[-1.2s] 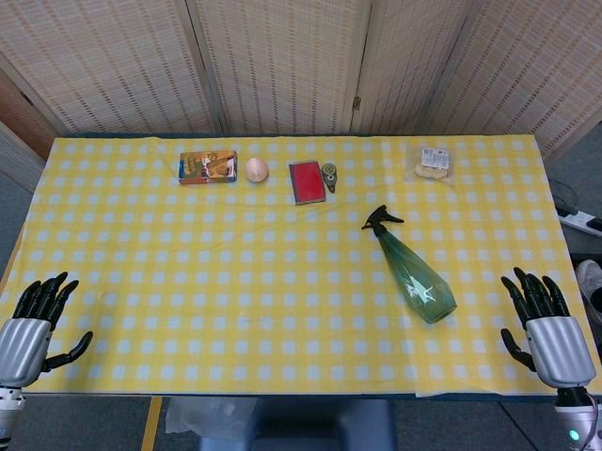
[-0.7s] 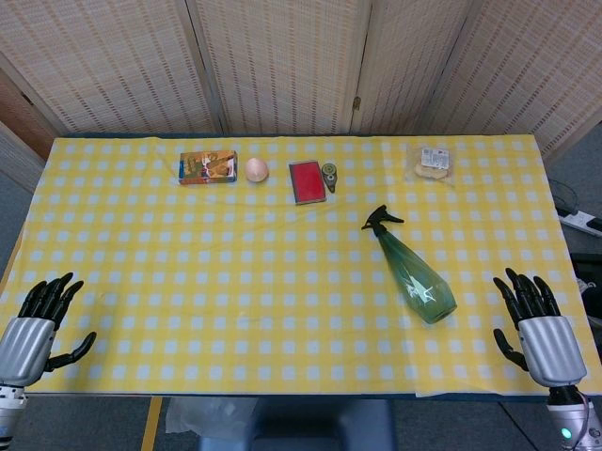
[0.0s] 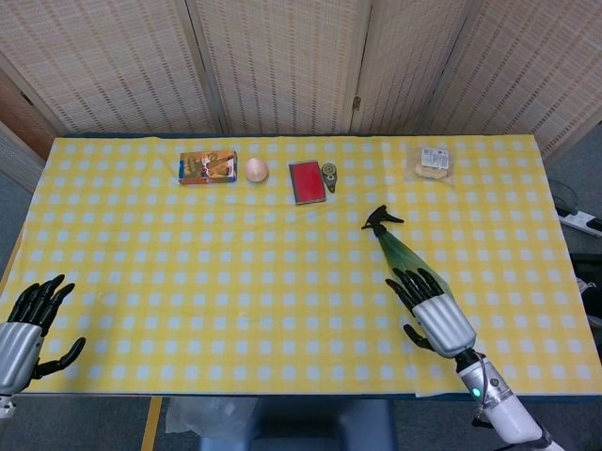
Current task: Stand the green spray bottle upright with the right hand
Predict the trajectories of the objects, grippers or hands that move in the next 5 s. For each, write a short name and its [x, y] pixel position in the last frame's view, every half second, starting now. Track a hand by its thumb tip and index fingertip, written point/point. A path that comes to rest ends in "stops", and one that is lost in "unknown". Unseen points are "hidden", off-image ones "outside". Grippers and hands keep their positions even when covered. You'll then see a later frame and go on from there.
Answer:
green spray bottle: [412, 271] [418, 266] [428, 257] [433, 246] [435, 245] [435, 246] [435, 246] [436, 248] [437, 251] [425, 241] [403, 230]
left robot hand: [83, 339]/[73, 285] [79, 337]/[69, 283] [77, 334]/[67, 282] [77, 333]/[66, 281] [77, 333]/[66, 281] [74, 334]/[64, 280] [60, 332]/[50, 279] [54, 330]/[44, 276] stops
right robot hand: [406, 326]/[387, 280] [407, 311]/[388, 268] [425, 295]/[408, 253] [444, 277]/[431, 235] [464, 269]/[453, 224] [447, 258]/[443, 210] [414, 253]/[410, 210] [406, 257]/[403, 215] [406, 255]/[404, 218] [397, 240]/[397, 211] [385, 234]/[387, 204]

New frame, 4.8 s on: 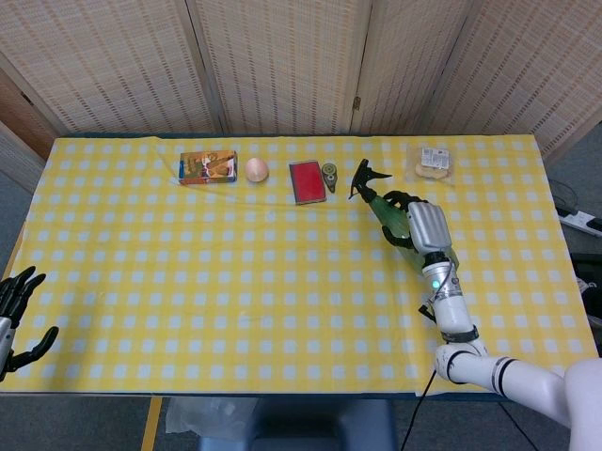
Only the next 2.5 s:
green spray bottle: [406, 224] [397, 240] [400, 259] [418, 270] [425, 270] [426, 270]
right robot hand: [384, 227]/[385, 197] [388, 243]/[391, 214] [394, 269]/[398, 237] [420, 284]/[428, 248] [441, 290]/[451, 248] [469, 310]/[481, 261]

